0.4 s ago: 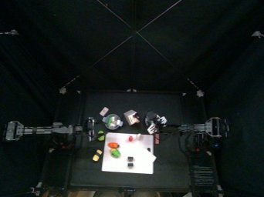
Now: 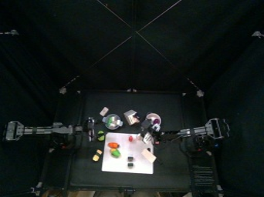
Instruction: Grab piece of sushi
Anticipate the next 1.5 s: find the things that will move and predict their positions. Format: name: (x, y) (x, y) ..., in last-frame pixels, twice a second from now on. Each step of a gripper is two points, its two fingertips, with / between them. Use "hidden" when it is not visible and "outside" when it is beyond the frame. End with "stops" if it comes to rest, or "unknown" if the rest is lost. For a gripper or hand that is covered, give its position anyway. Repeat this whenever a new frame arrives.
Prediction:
right gripper: (139, 137)/(148, 128) (132, 157)/(136, 146) (130, 164)/(132, 153) (130, 163)/(132, 154)

